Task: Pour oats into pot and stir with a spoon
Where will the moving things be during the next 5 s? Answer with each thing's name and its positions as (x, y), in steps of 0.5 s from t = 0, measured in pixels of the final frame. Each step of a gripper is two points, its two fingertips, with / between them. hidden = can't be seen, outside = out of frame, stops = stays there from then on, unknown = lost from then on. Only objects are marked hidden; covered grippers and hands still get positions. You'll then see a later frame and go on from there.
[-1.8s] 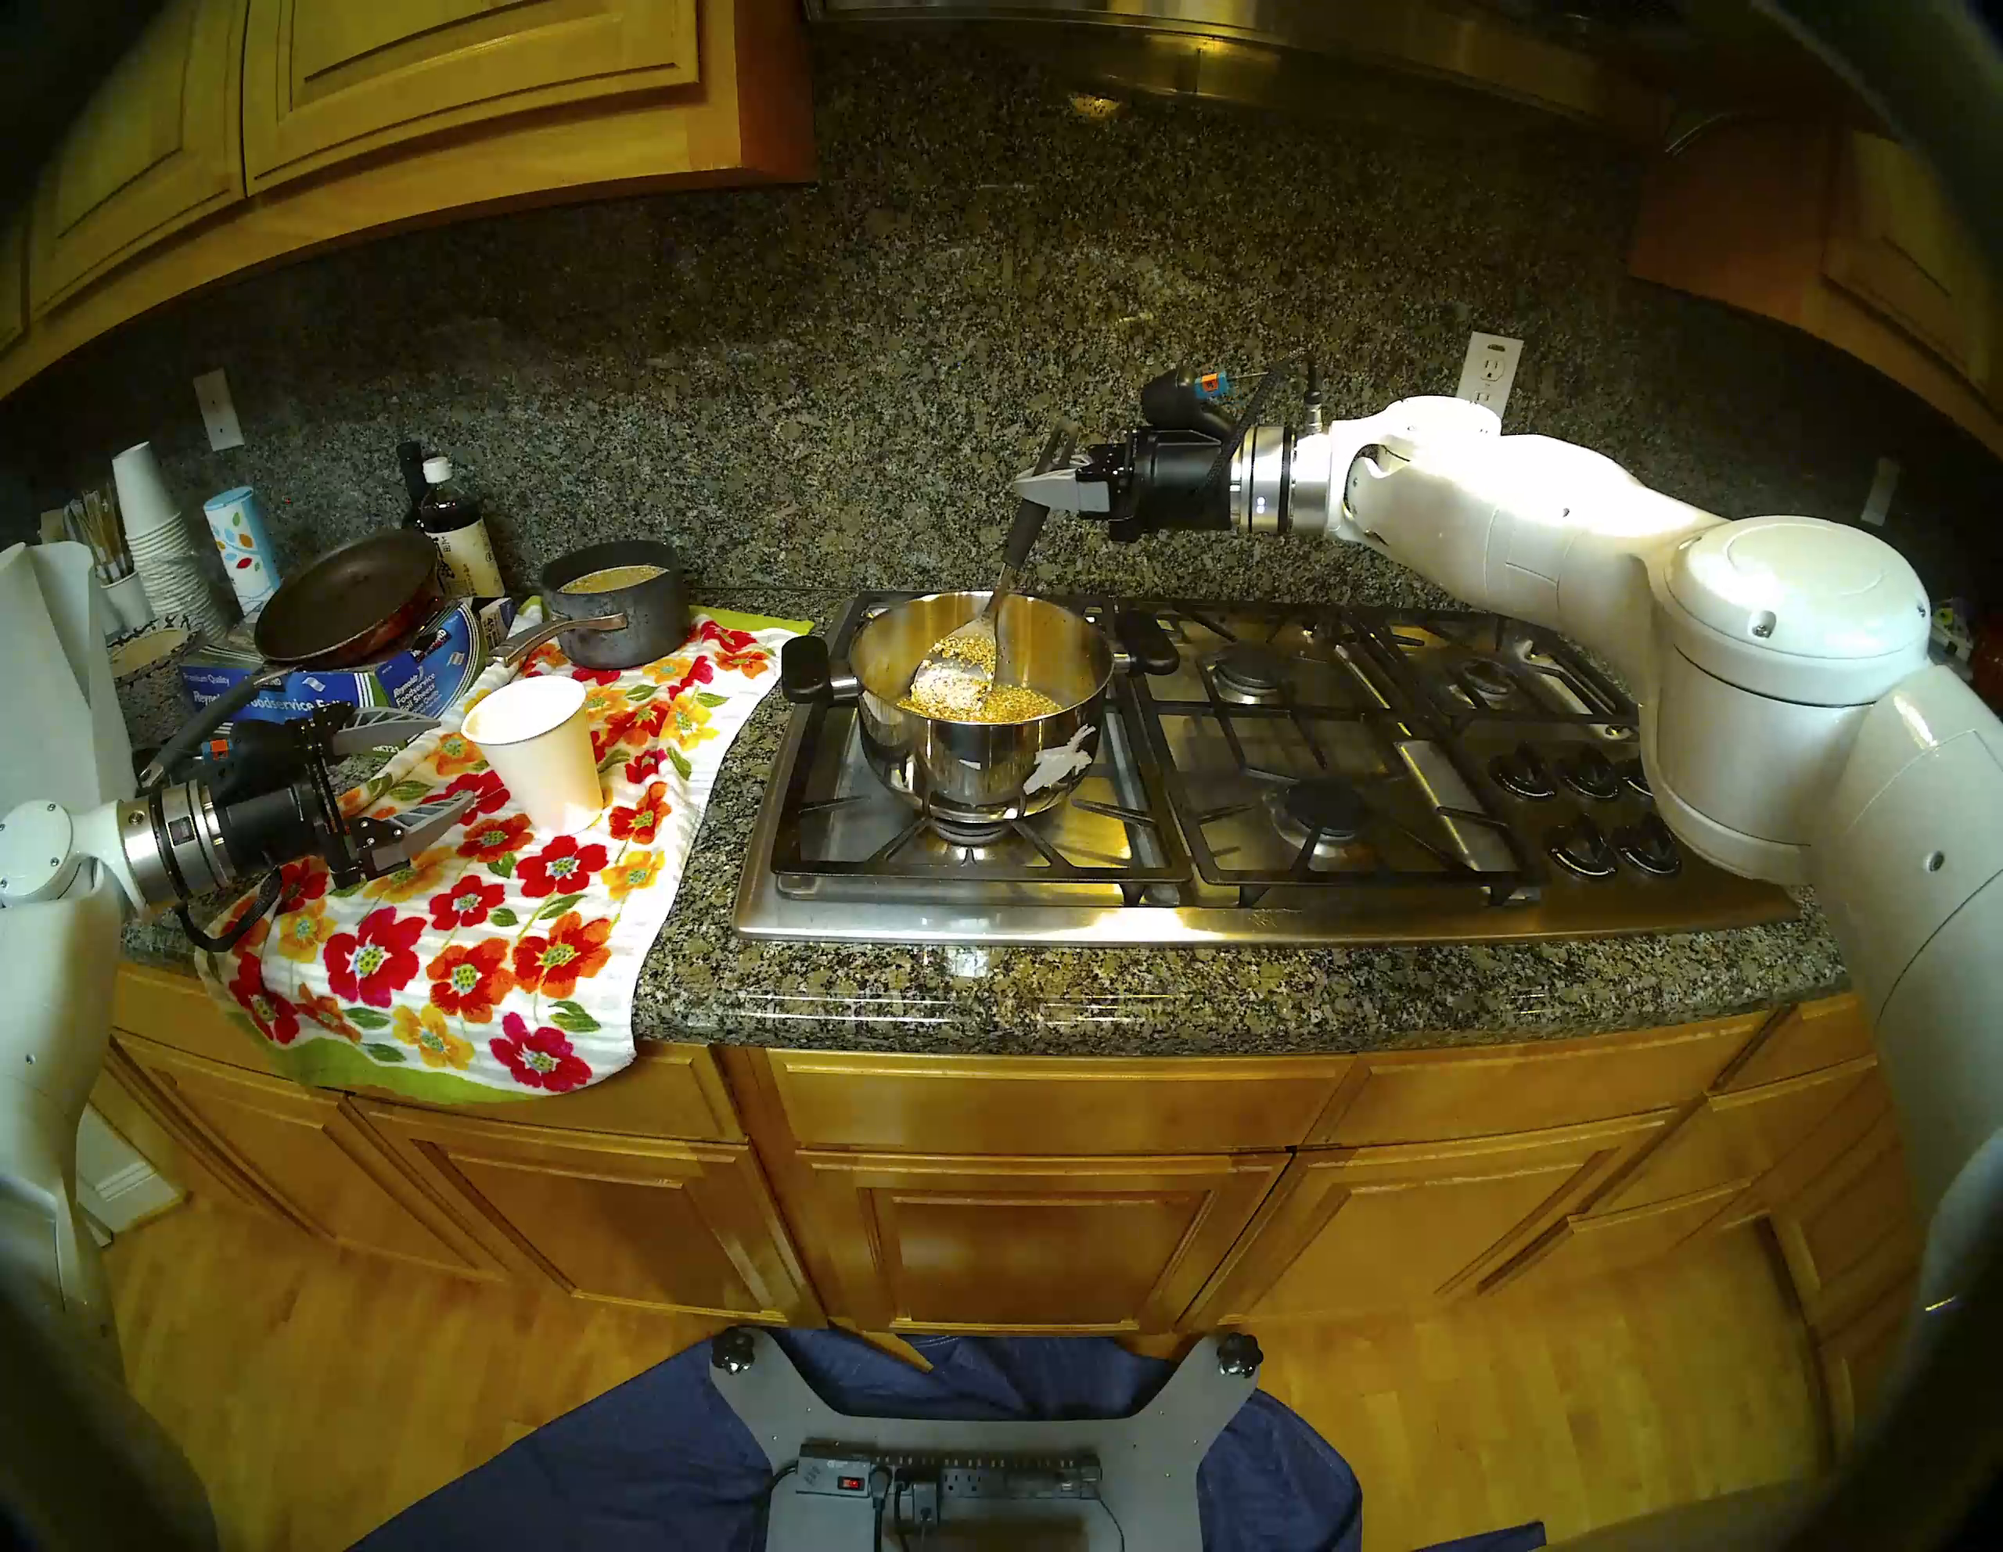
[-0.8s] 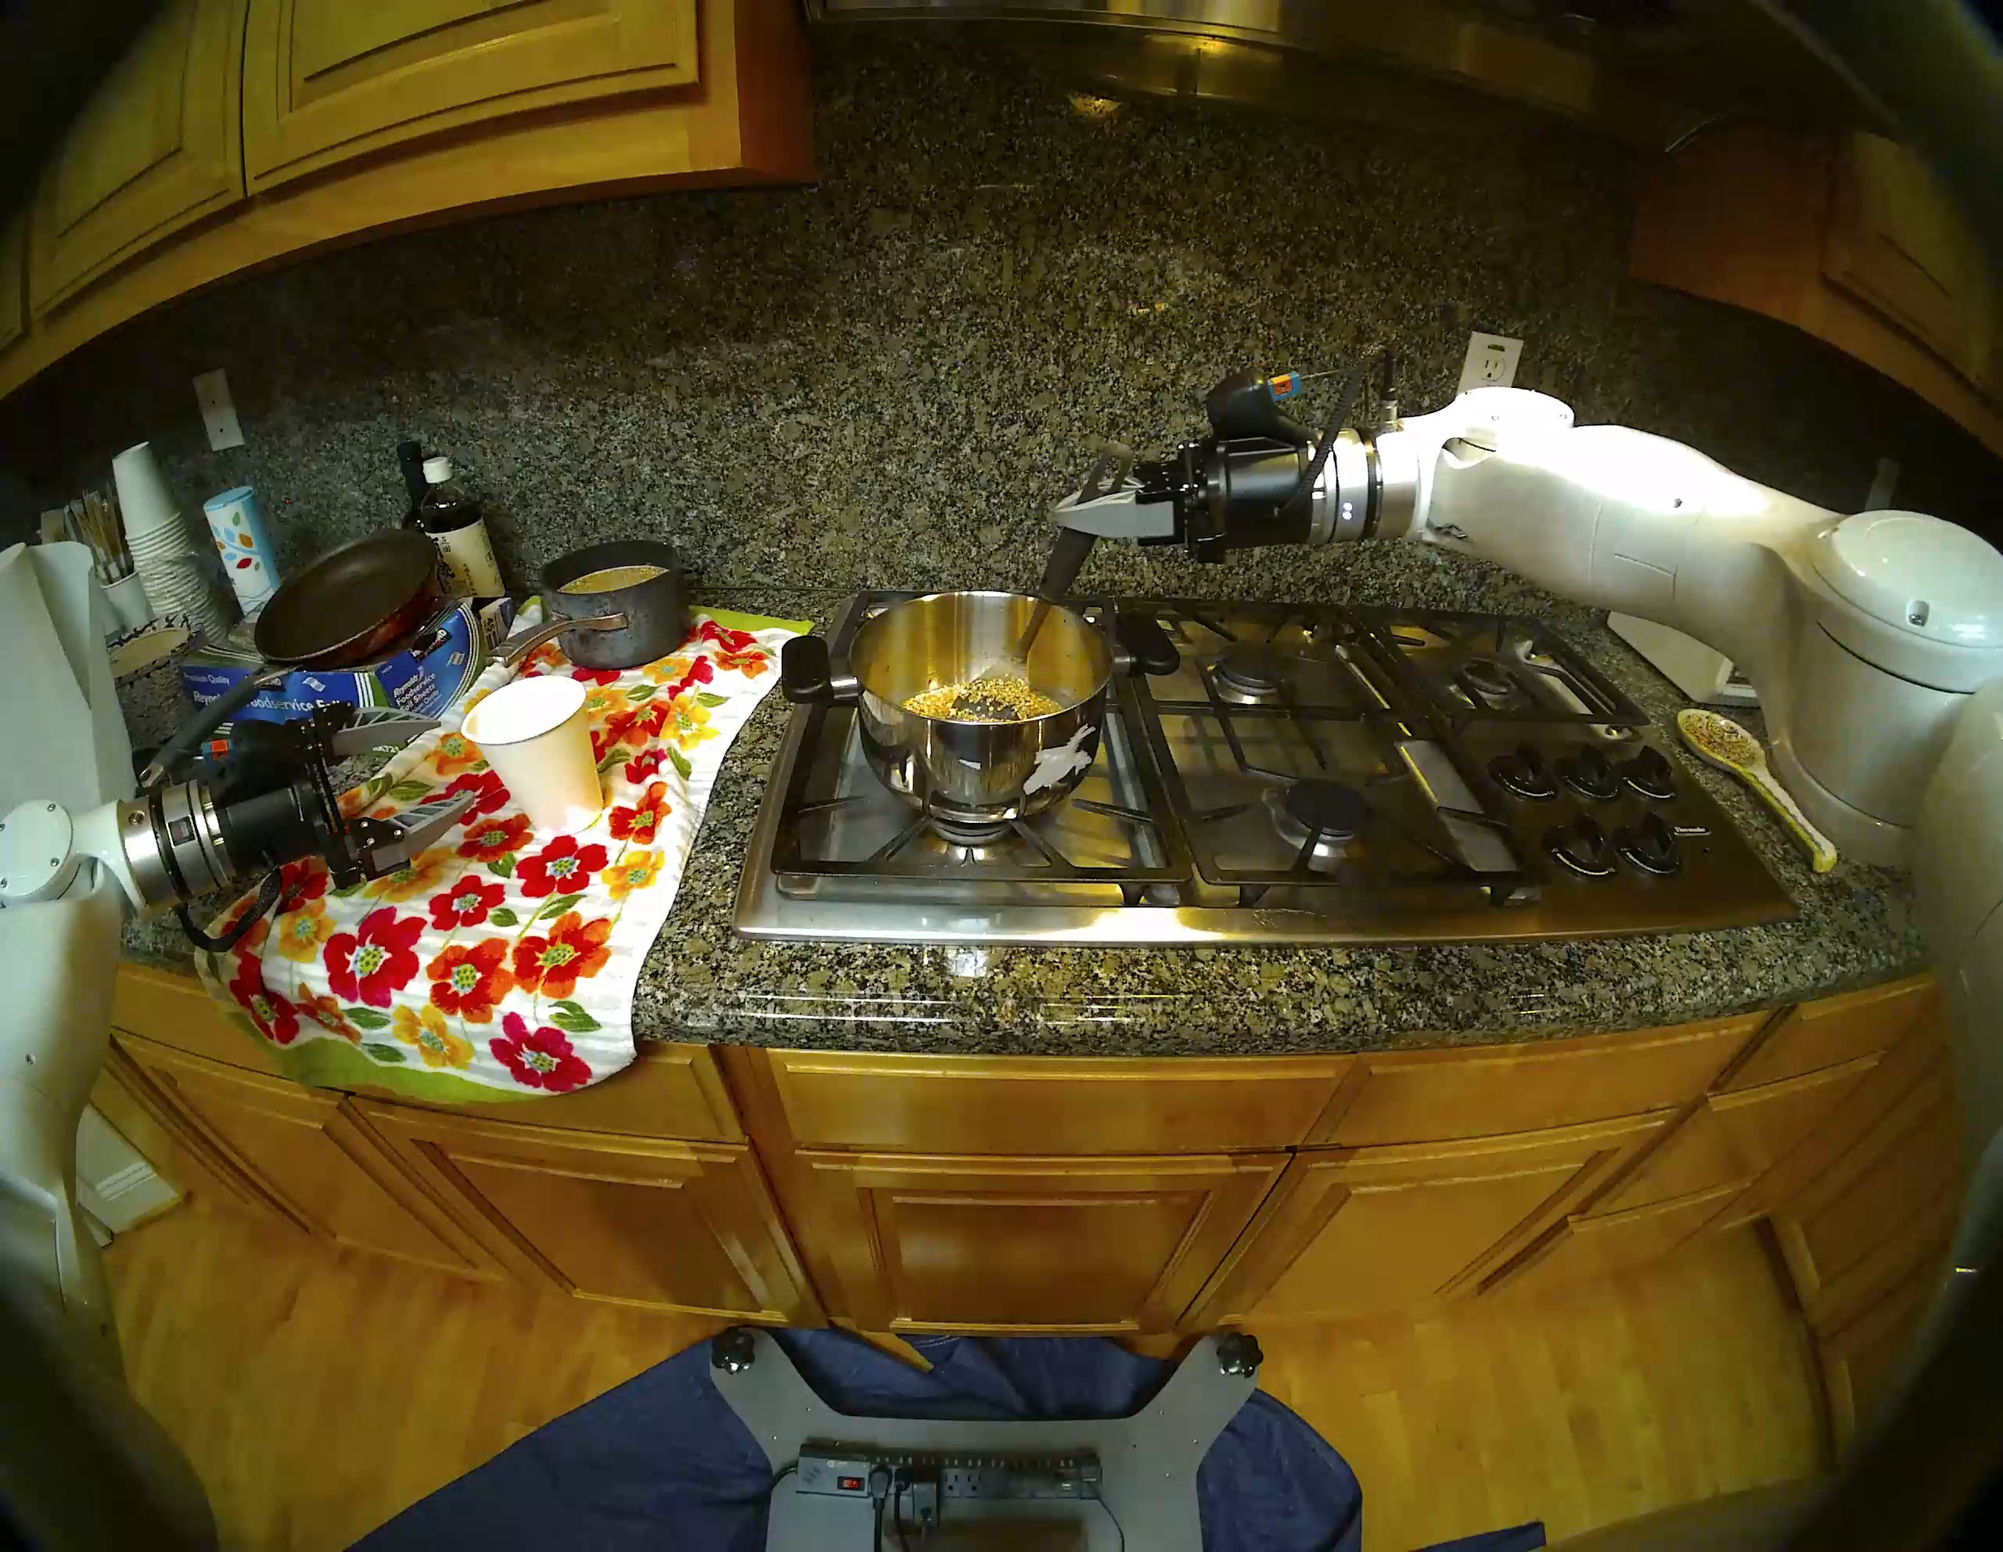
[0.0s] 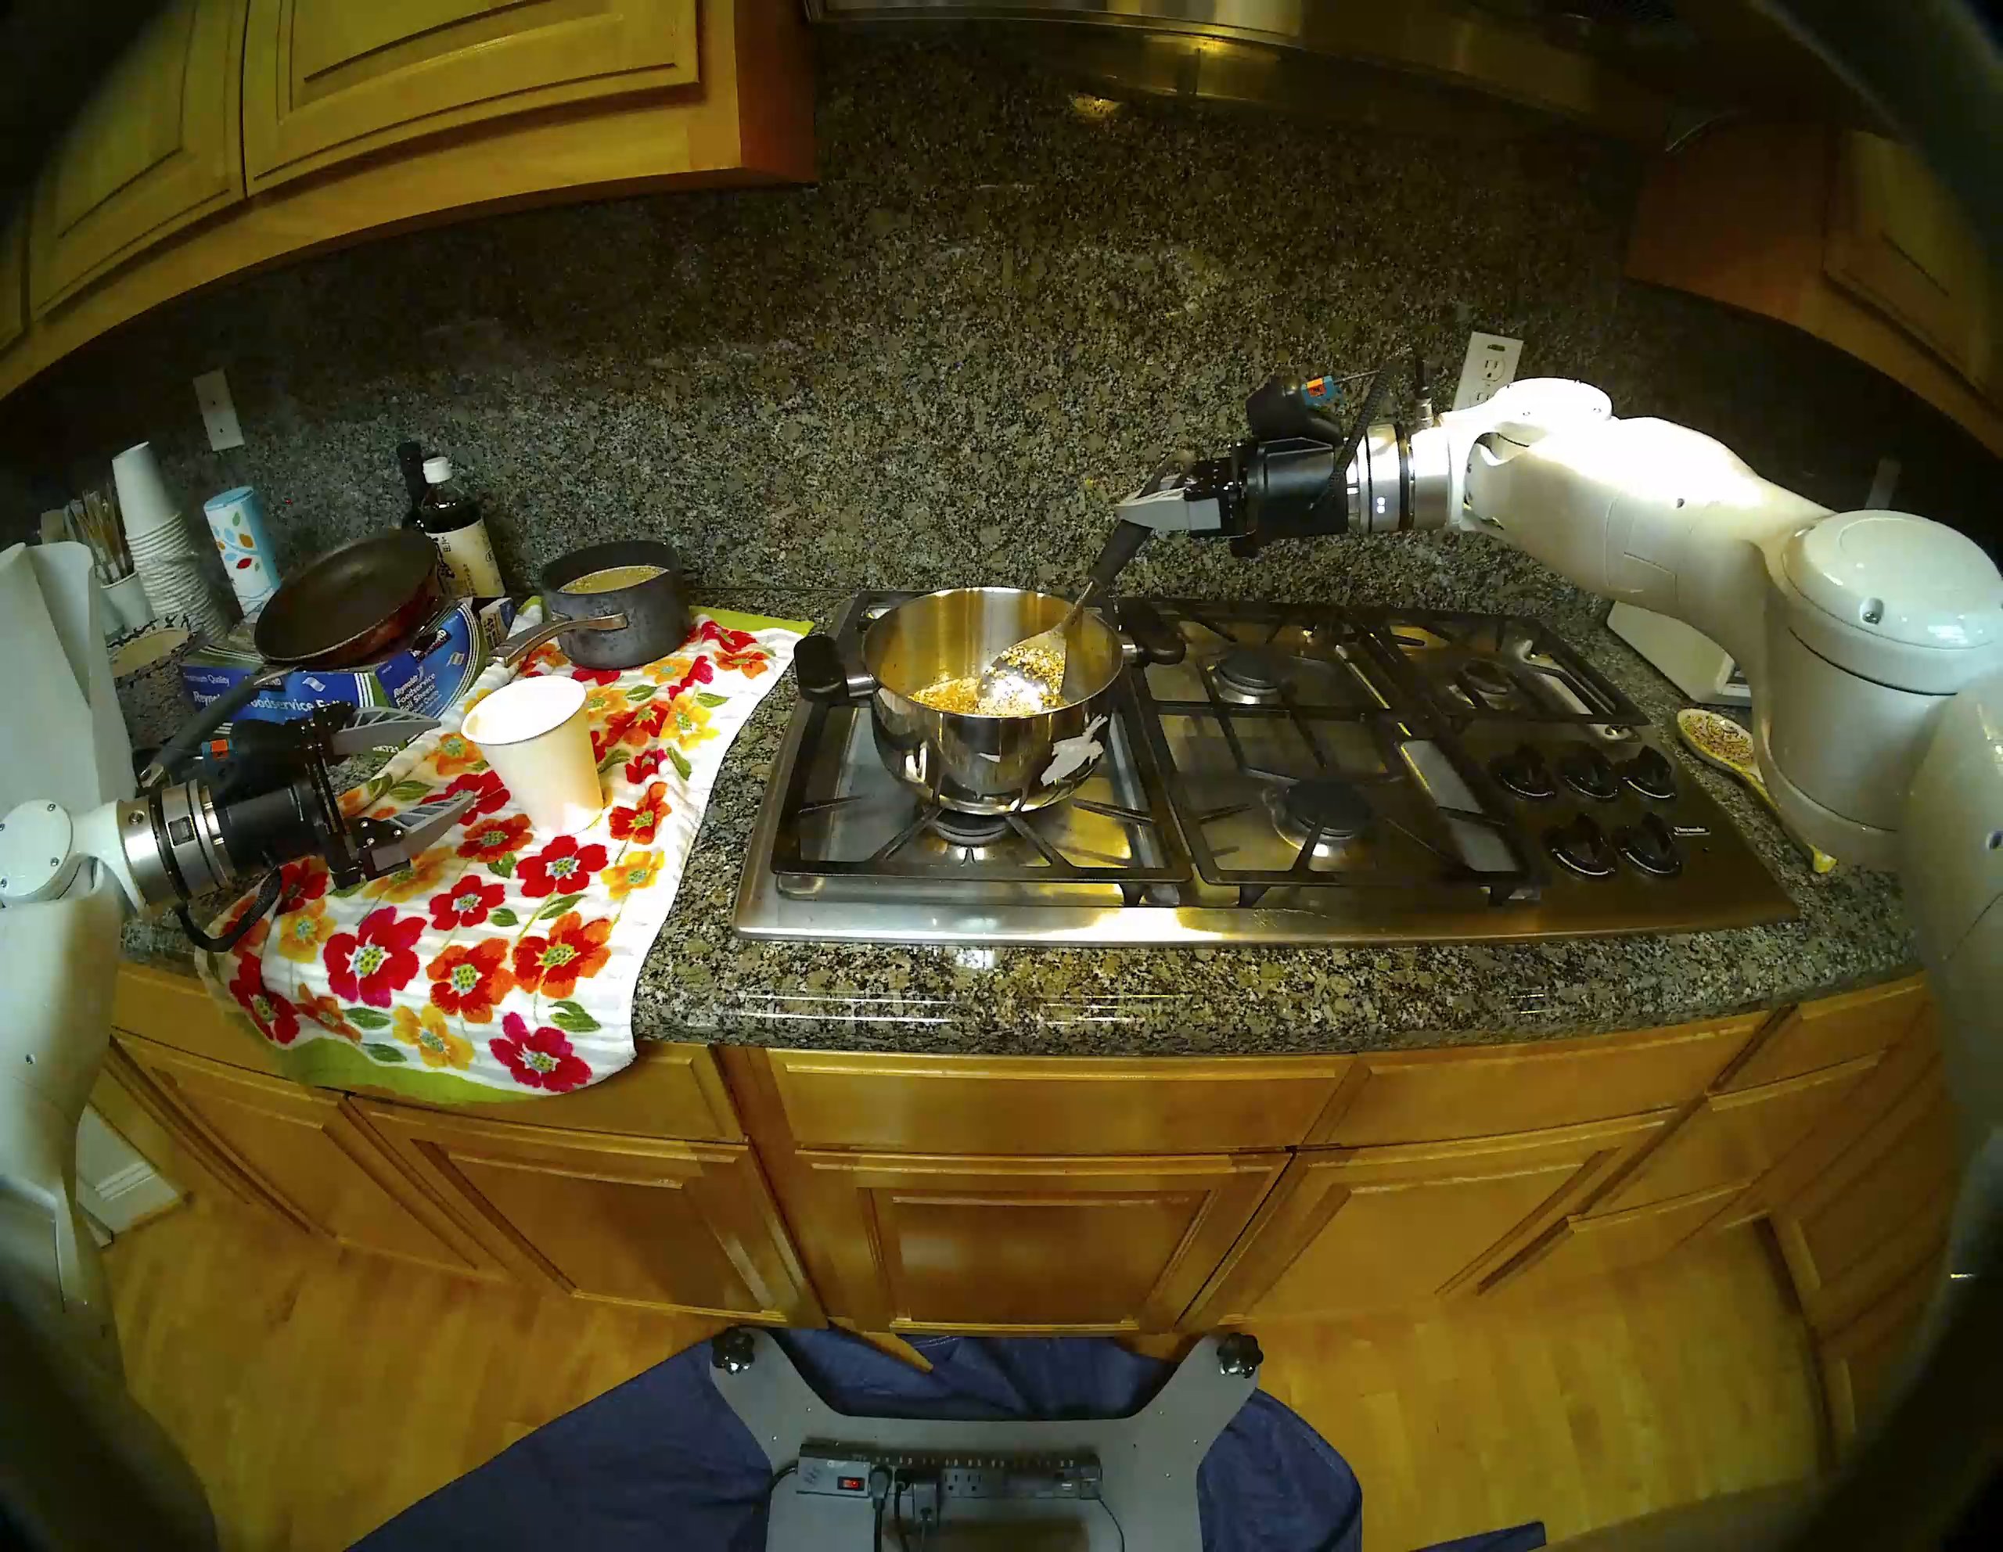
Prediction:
metal spoon with black handle: (1077, 607) (1032, 591) (1004, 591) (1059, 595) (1080, 588) (1052, 571) (984, 556) (982, 570) (1060, 589) (1091, 603) (1066, 580)
right gripper: (1114, 510)/(1120, 501) (1052, 485)/(1056, 476) (1009, 488)/(1015, 479) (1066, 504)/(1070, 493) (1092, 495)/(1095, 484) (1065, 469)/(1069, 459) (989, 444)/(995, 434) (983, 460)/(989, 451) (1071, 493)/(1074, 483) (1107, 517)/(1110, 505) (1084, 488)/(1090, 478)

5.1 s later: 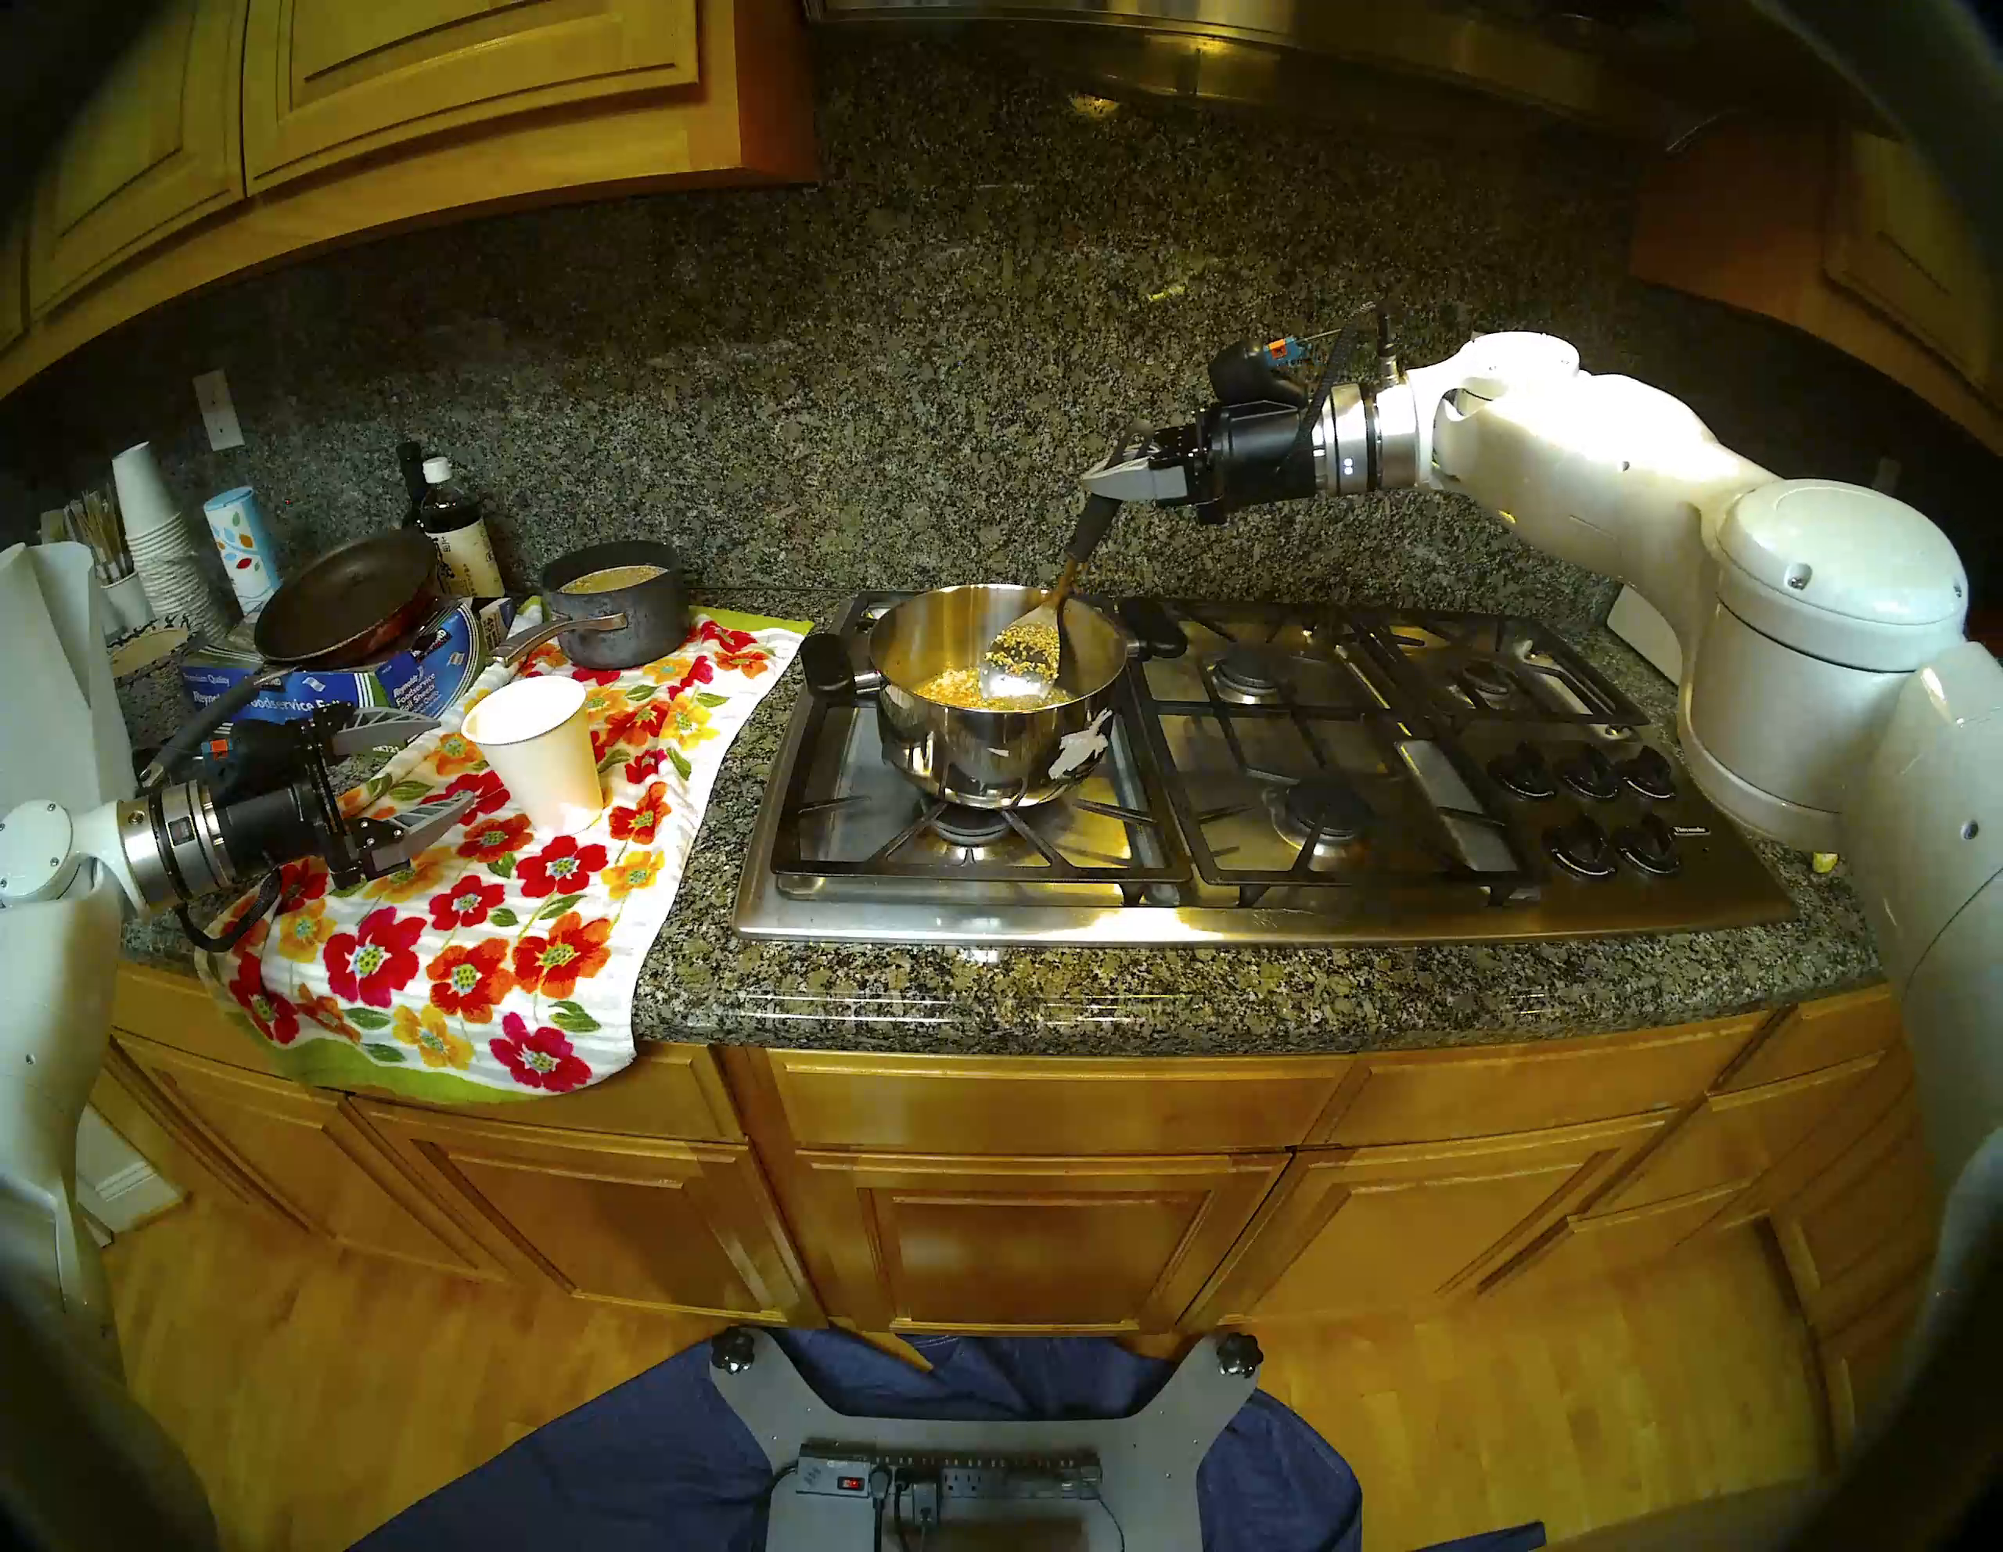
metal spoon with black handle: (1061, 576) (1001, 576) (1014, 582) (1082, 594) (1082, 588) (1030, 573) (987, 578) (1028, 589) (1085, 603) (1080, 595) (1021, 580)
right gripper: (1080, 482)/(1086, 472) (998, 472)/(1005, 463) (1011, 482)/(1017, 472) (1088, 501)/(1093, 492) (1097, 487)/(1101, 478) (1038, 472)/(1044, 463) (977, 476)/(983, 466) (1023, 494)/(1029, 484) (1112, 518)/(1117, 506) (1114, 505)/(1118, 496) (1045, 483)/(1052, 473)

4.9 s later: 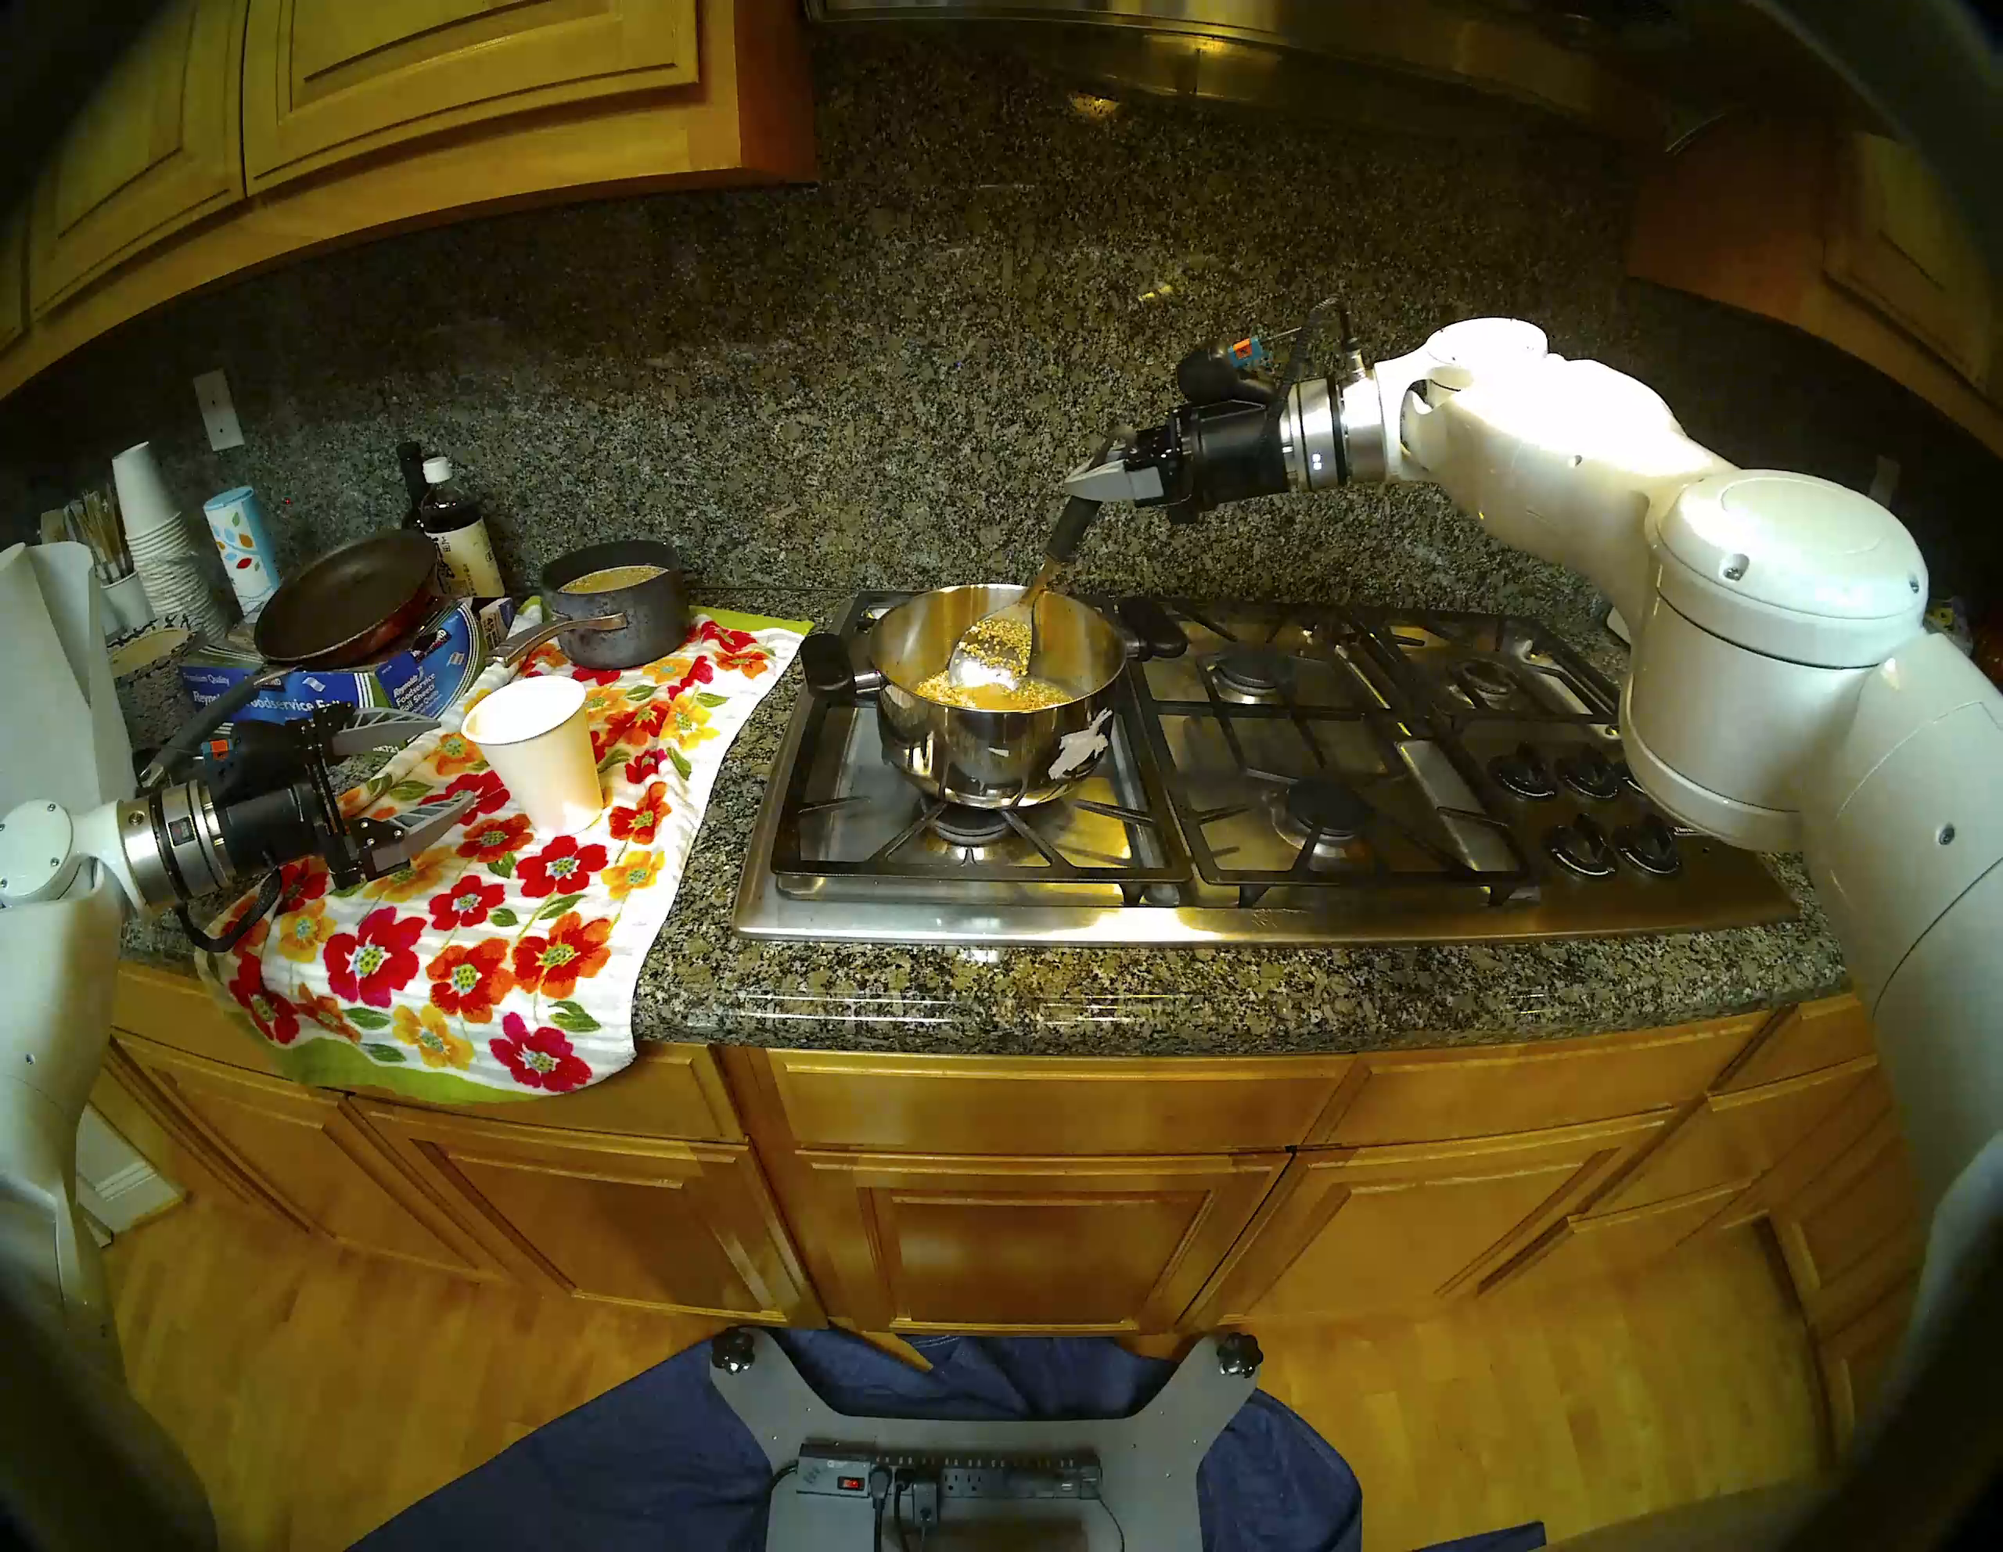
metal spoon with black handle: (1033, 582) (988, 580) (1011, 598) (1056, 610) (1031, 609) (1006, 607) (1004, 612) (1010, 618) (1020, 625) (1041, 626) (1064, 628)
right gripper: (1064, 485)/(1070, 476) (990, 481)/(997, 471) (1013, 509)/(1019, 496) (1082, 528)/(1086, 516) (1064, 523)/(1069, 512) (1046, 517)/(1052, 508) (1045, 523)/(1052, 515) (1053, 533)/(1059, 526) (1053, 567)/(1060, 548) (1064, 615)/(1072, 578) (1079, 601)/(1088, 575)

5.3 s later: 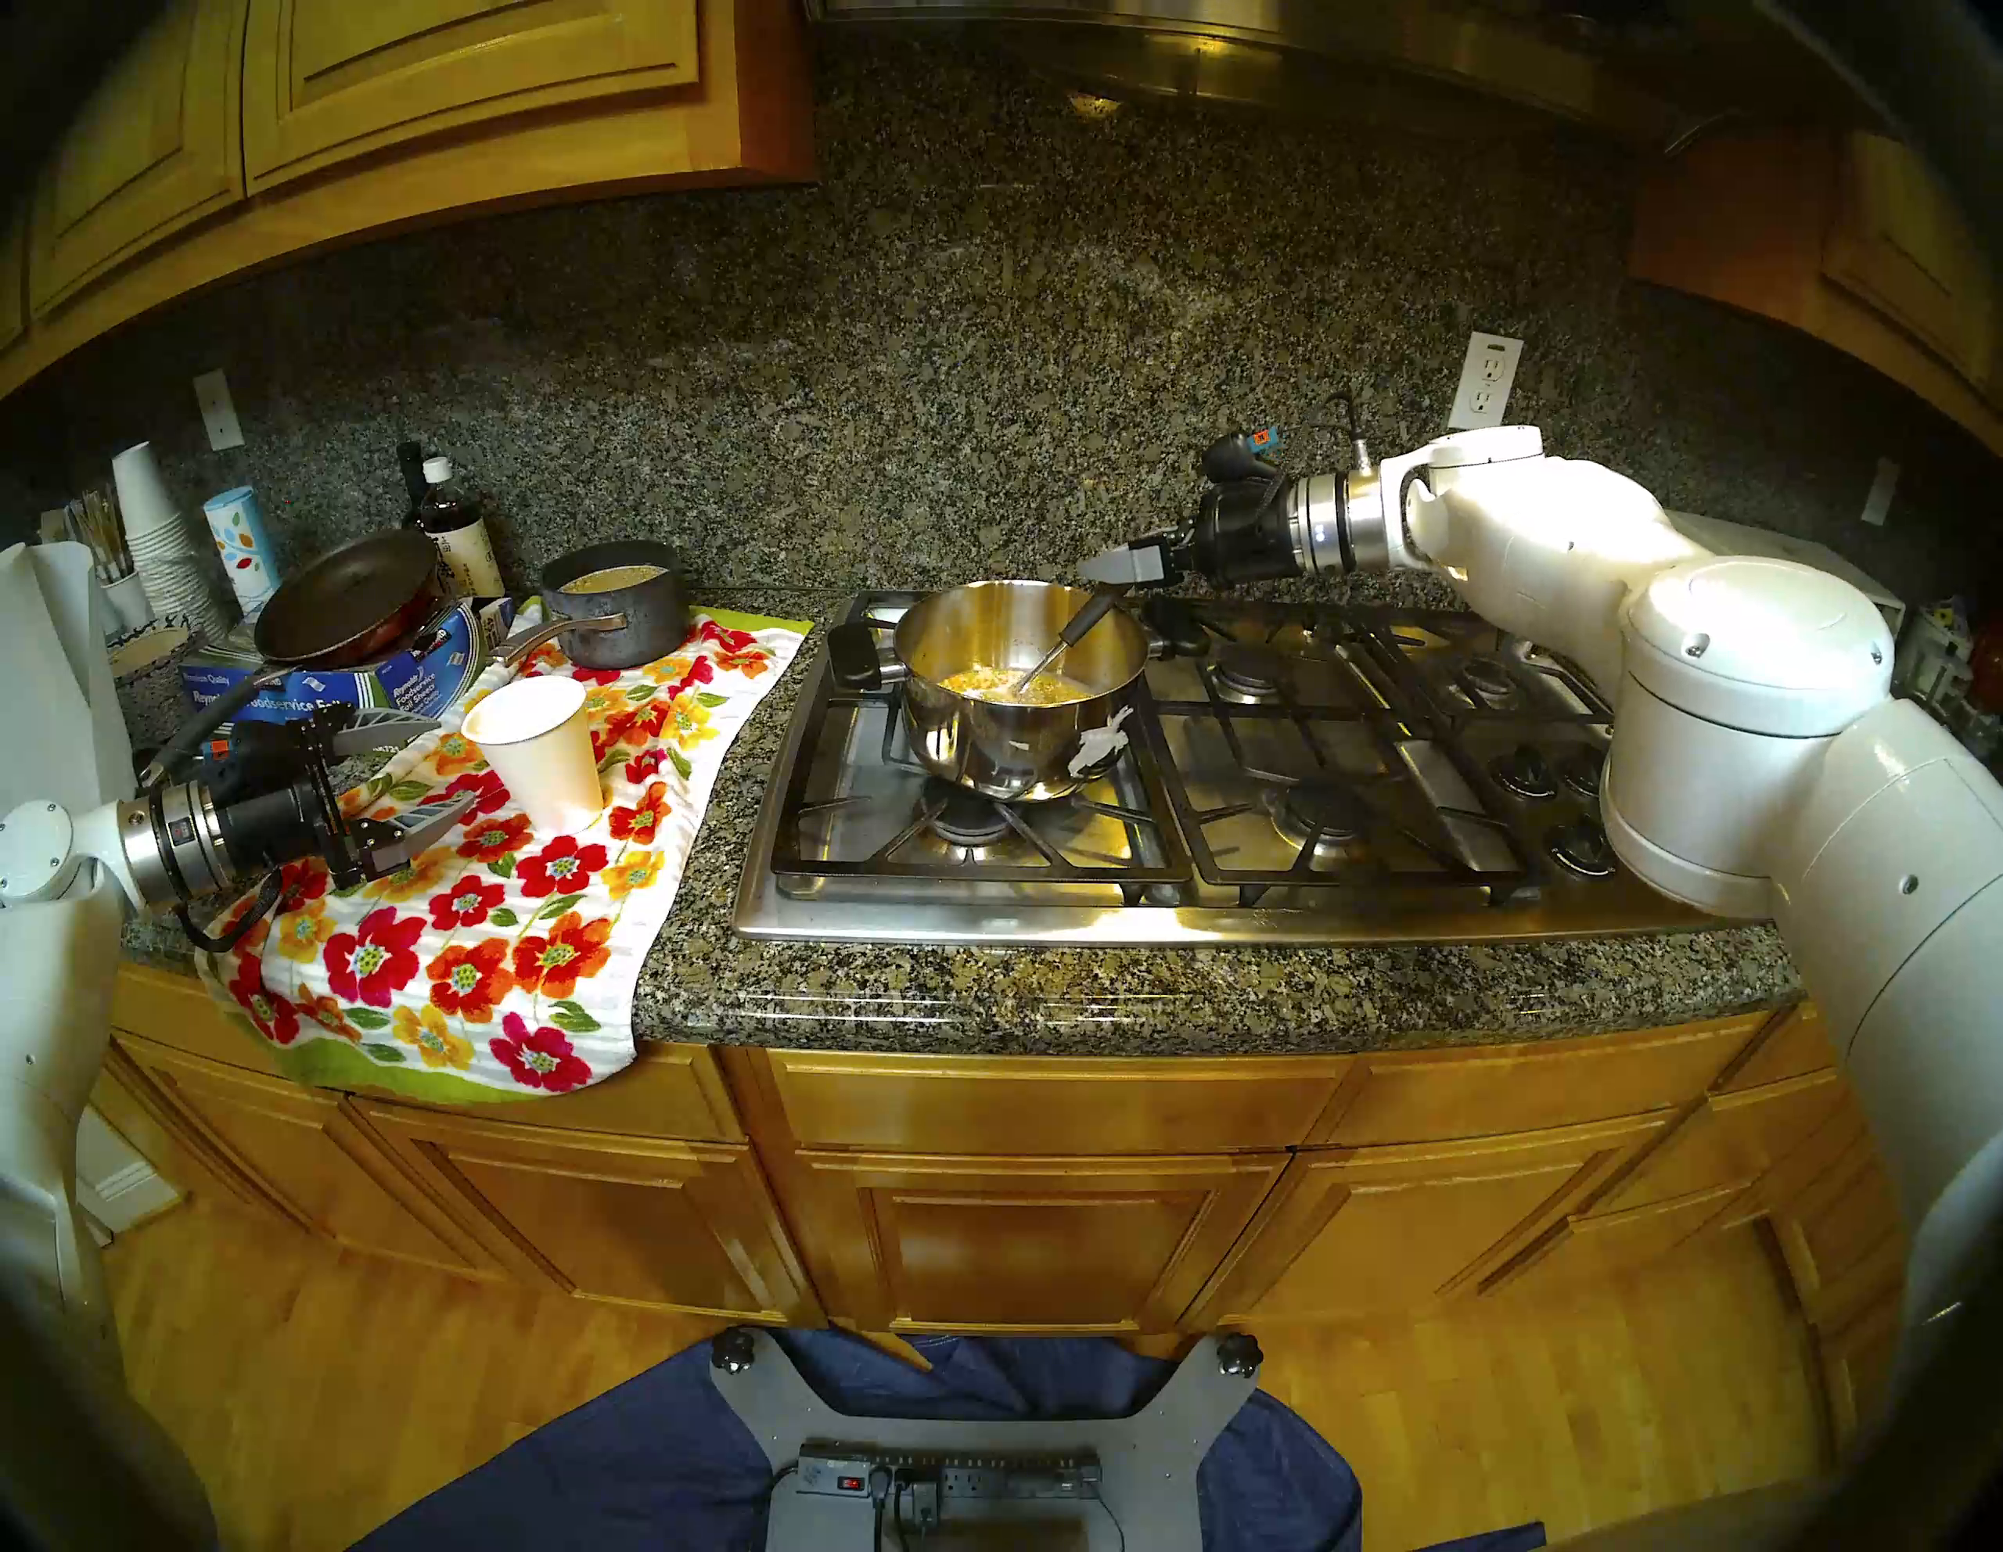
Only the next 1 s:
right gripper: (1073, 569)/(1083, 560) (1067, 513)/(1077, 504) (1086, 401)/(1095, 401)

